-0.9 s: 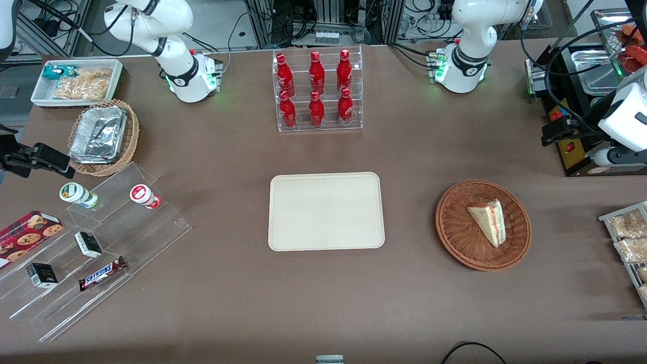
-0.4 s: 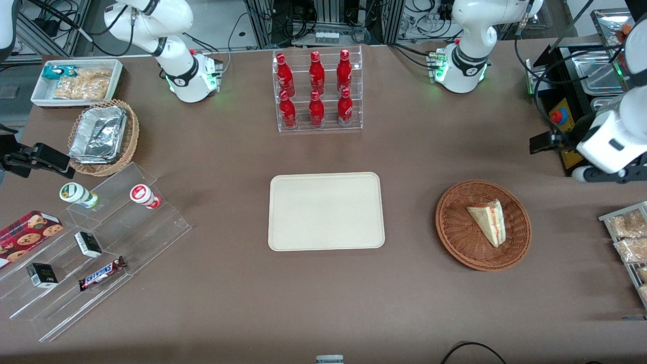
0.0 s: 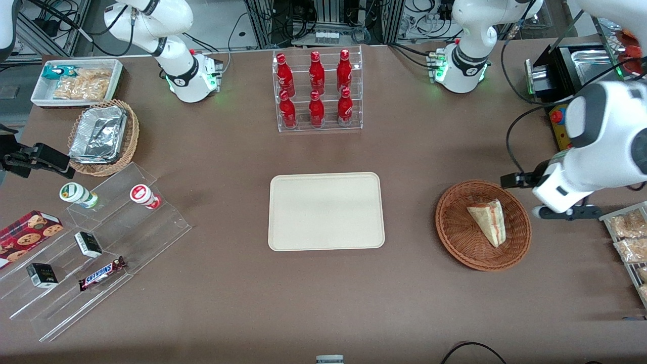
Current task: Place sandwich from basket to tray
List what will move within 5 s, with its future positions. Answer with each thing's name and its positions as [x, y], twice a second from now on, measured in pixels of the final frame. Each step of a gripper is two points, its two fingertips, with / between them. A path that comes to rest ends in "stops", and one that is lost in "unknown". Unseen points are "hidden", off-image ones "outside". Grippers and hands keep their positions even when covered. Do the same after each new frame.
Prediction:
wrapped triangular sandwich: [489, 220] [489, 220] [489, 220] [489, 220] [489, 217] [462, 212] [396, 212] [354, 213] [336, 210] [329, 210] [329, 211]
gripper: [505, 184]/[539, 183] [486, 203]/[514, 198] [482, 211]/[506, 199] [482, 215]/[503, 203] [489, 210]/[495, 207] [466, 200]/[471, 199] [397, 199]/[401, 199] [352, 201]/[357, 201] [332, 199]/[336, 198] [324, 201]/[338, 199] [331, 203]/[359, 197]

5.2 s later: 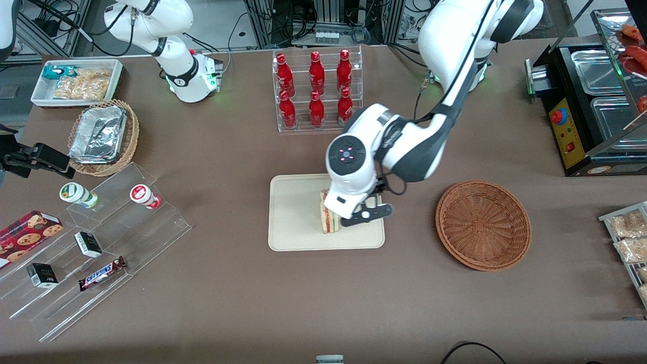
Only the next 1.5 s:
gripper: [347, 202]/[377, 193] [420, 208]/[453, 197] [471, 172]/[507, 166] [506, 148]/[545, 146]

